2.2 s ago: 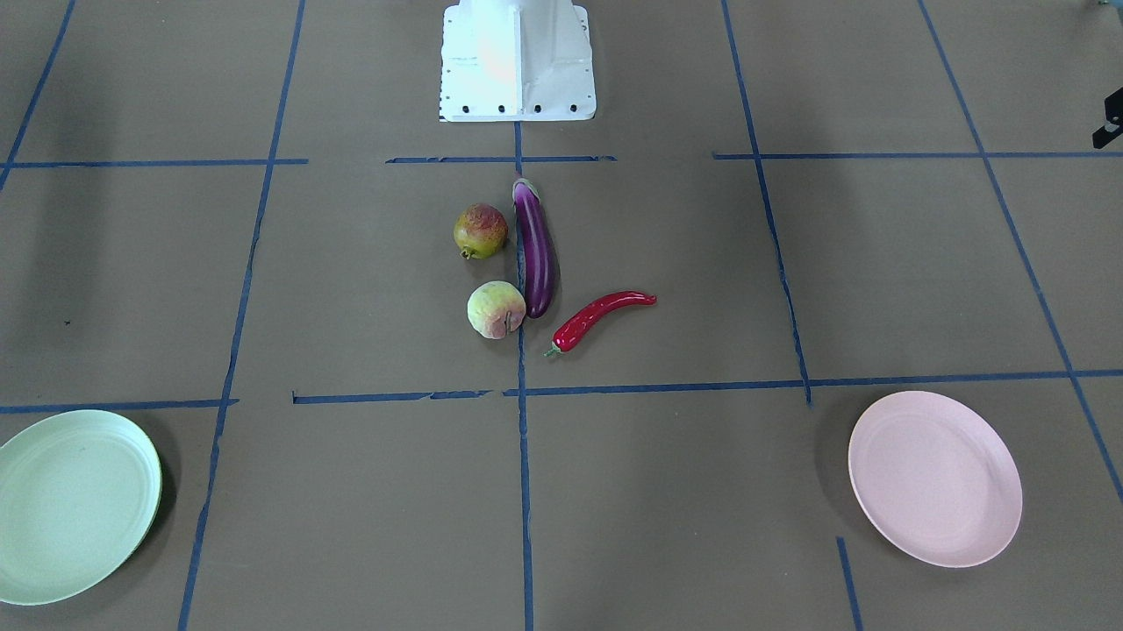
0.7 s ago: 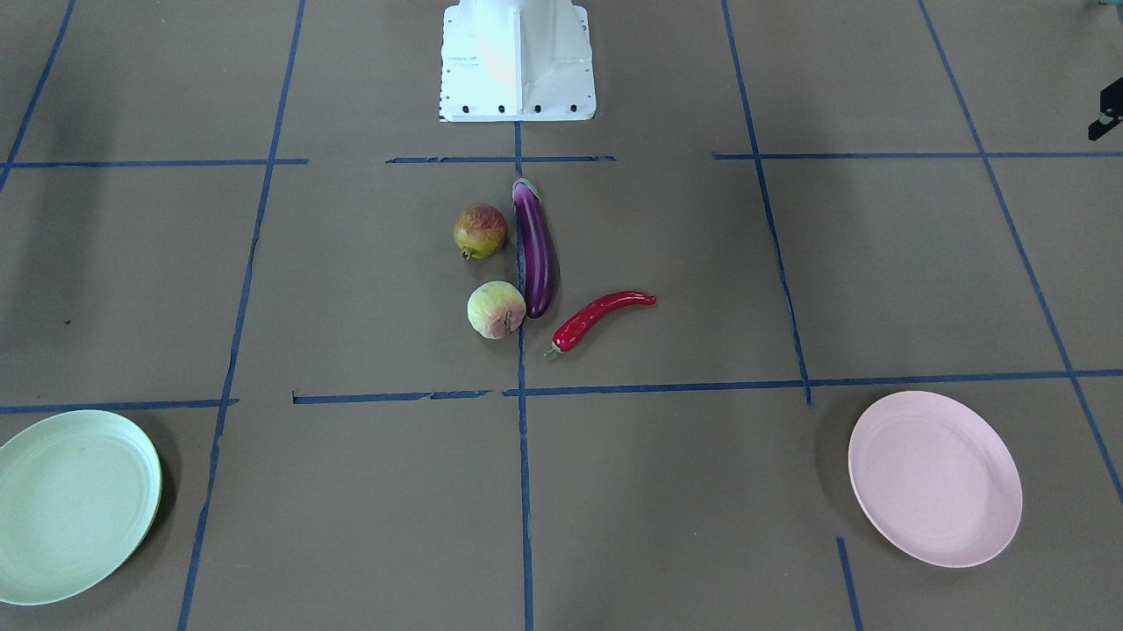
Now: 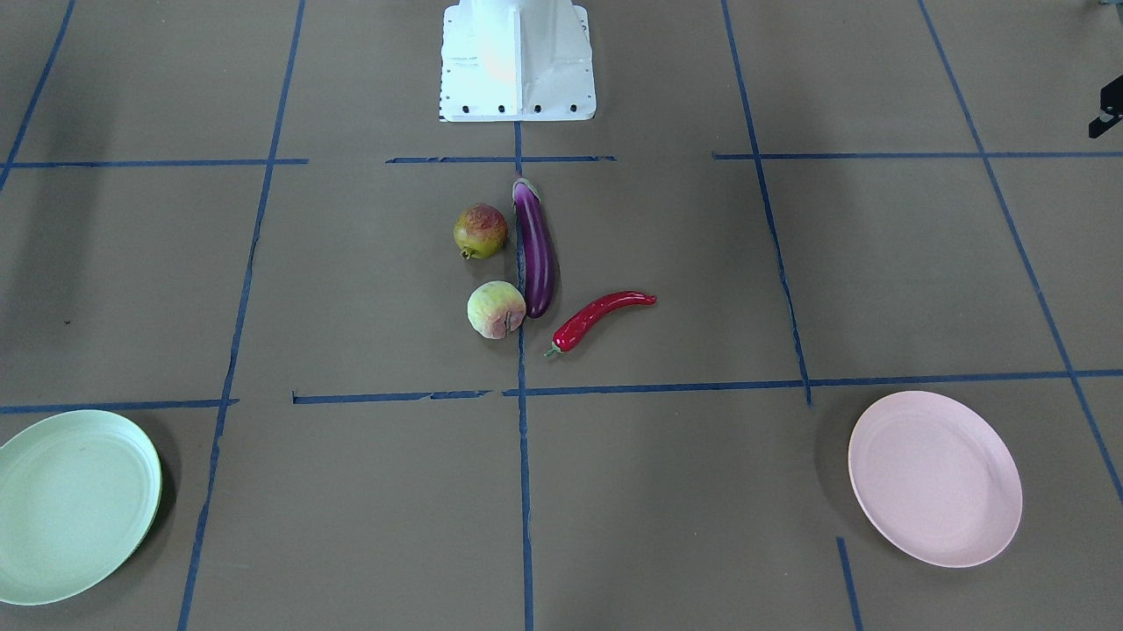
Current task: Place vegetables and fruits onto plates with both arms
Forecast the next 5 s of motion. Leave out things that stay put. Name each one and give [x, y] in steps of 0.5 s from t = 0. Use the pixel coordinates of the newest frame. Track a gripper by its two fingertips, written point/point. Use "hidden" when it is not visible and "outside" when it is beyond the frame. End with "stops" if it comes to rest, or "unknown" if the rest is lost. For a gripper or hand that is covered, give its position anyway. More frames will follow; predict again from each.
pale green-pink peach: [497, 308] [497, 308] [497, 308] [497, 308] [497, 308] [497, 308] [497, 308] [497, 308] [497, 308] [492, 310] [325, 366]
robot's left gripper: outside/[1092, 137] outside/[1091, 135] outside/[1090, 133] outside/[1089, 129] outside/[1089, 128] outside/[1088, 127] outside/[1085, 127] outside/[1085, 126] outside/[1085, 126] outside/[1084, 126] outside/[1060, 129]
robot's right gripper: outside outside outside [97, 226]/[24, 251] [373, 259]/[306, 271] [488, 293]/[423, 292] [508, 293]/[445, 293] [525, 304]/[464, 304] [524, 308]/[465, 308] [522, 309]/[470, 310] [411, 344]/[354, 342]

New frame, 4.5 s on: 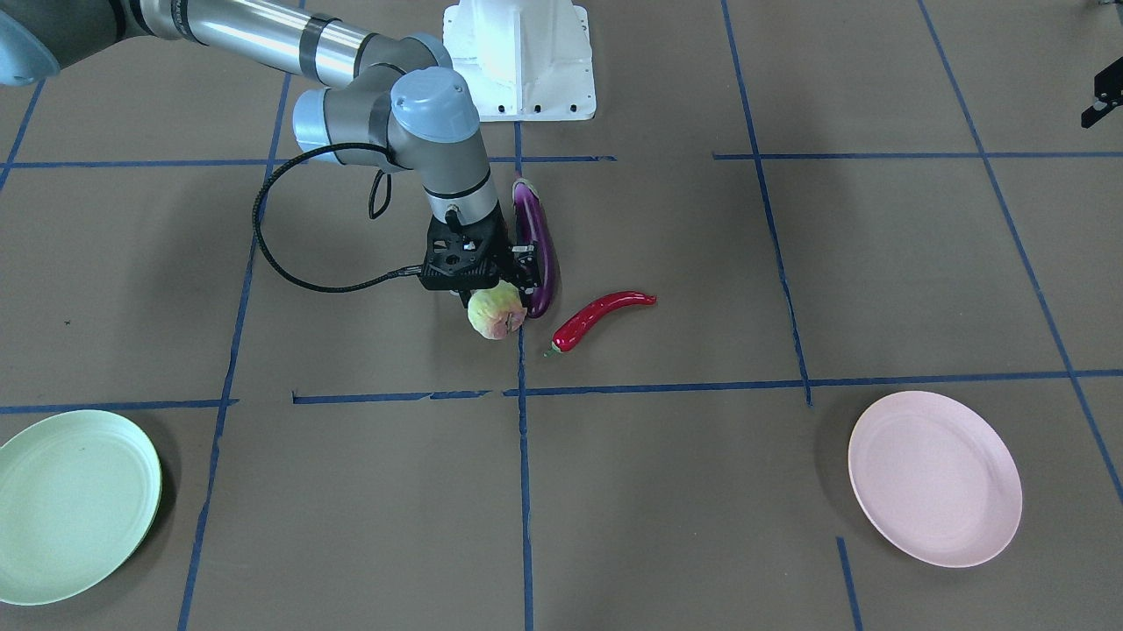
pale green-pink peach: [497, 308] [329, 364] [162, 420] [15, 468] [36, 456] [58, 444] [77, 436] [86, 444] [96, 452] stops
red chili pepper: [597, 317] [597, 317] [597, 317] [597, 317] [597, 317] [597, 317] [604, 322] [638, 344] [673, 365] [724, 391] [811, 427]
robot's left gripper: outside/[1085, 126] outside/[1062, 129] [1022, 181]/[955, 159] [822, 193]/[758, 175] [691, 257]/[633, 237] [638, 301]/[586, 275] [608, 329]/[565, 303] [599, 336]/[572, 319] [615, 353]/[600, 345] [755, 404]/[736, 398] [927, 458]/[908, 459]
robot's right gripper: [523, 309]/[471, 309] [416, 343]/[359, 340] [196, 404]/[132, 401] [25, 460]/outside outside outside outside [7, 349]/outside [99, 317]/[35, 319] [304, 259]/[247, 256] [457, 218]/[401, 207]

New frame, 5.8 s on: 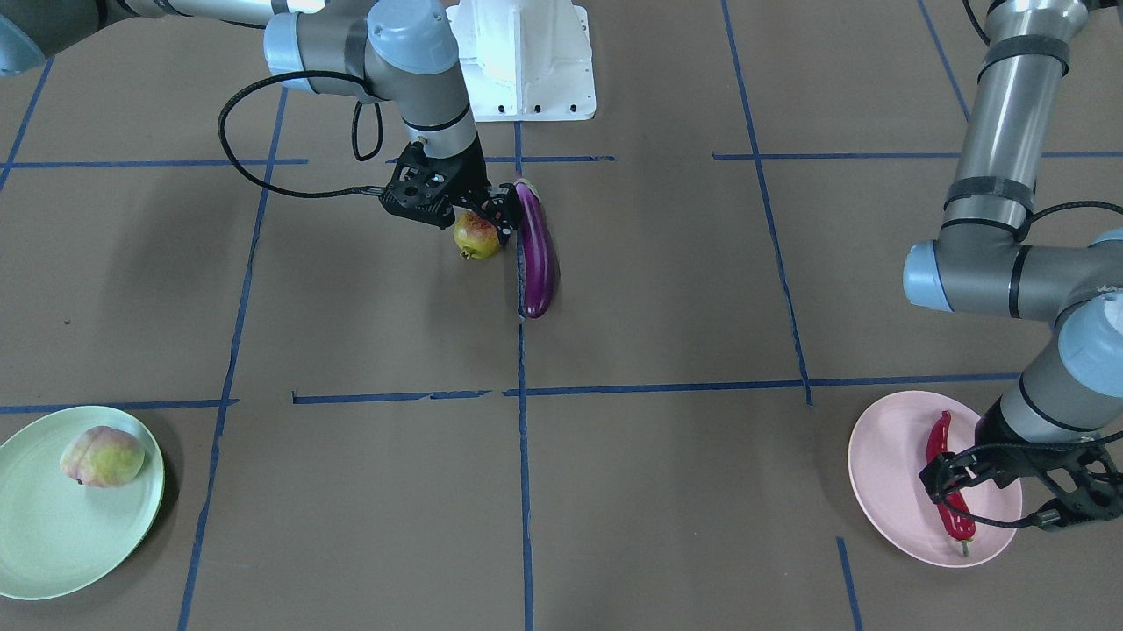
red-green pomegranate: [481, 231] [481, 231] [479, 235] [381, 292] [239, 373] [107, 448] [83, 467] [58, 485] [39, 500] stops
purple eggplant: [533, 247] [533, 247] [533, 247] [533, 247] [533, 247] [535, 247] [553, 250] [571, 253] [620, 277] [804, 388] [910, 456]
robot's left gripper: [990, 487]/[933, 500] [987, 491]/[921, 508] [872, 464]/[811, 482] [694, 371]/[636, 378] [606, 299]/[549, 301] [567, 266]/[512, 265] [554, 260]/[514, 259] [544, 240]/[519, 238] [659, 298]/[632, 299] [852, 396]/[827, 402] [946, 486]/[921, 492]
robot's right gripper: [505, 244]/[450, 229] [510, 243]/[456, 228] [509, 241]/[459, 228] [463, 263]/[420, 250] [317, 344]/[268, 327] [137, 454]/[80, 432] [23, 530]/outside [40, 518]/outside [70, 510]/outside [143, 392]/[65, 385] [283, 226]/[209, 222]

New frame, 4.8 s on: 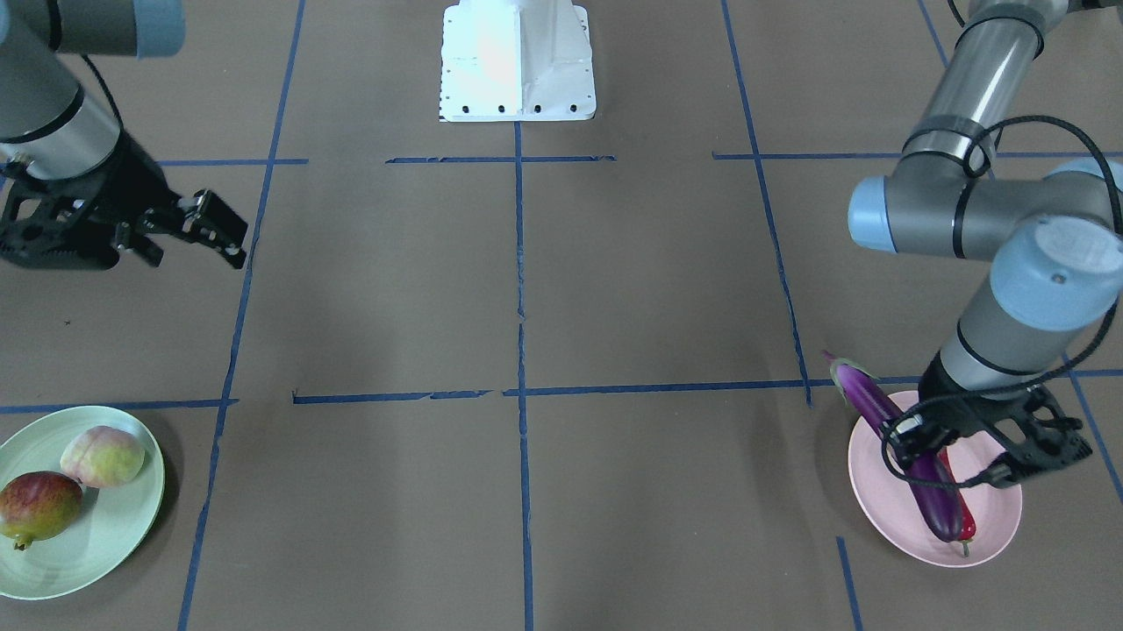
purple eggplant: [905, 450] [915, 464] [925, 477] [934, 489] stops
robot's left gripper: [915, 450]/[891, 457] [955, 500]/[932, 506] [976, 502]/[920, 513] [987, 497]/[919, 509] [1008, 368]/[948, 364] [1027, 244]/[971, 229] outside/[1064, 193] outside/[1119, 175] outside/[1118, 164] outside/[1110, 151] outside/[1108, 153]
robot's right gripper: [232, 272]/[155, 269] [310, 213]/[238, 209] [320, 207]/[249, 203] [289, 206]/[215, 202] [93, 214]/[13, 210] outside outside outside outside stops

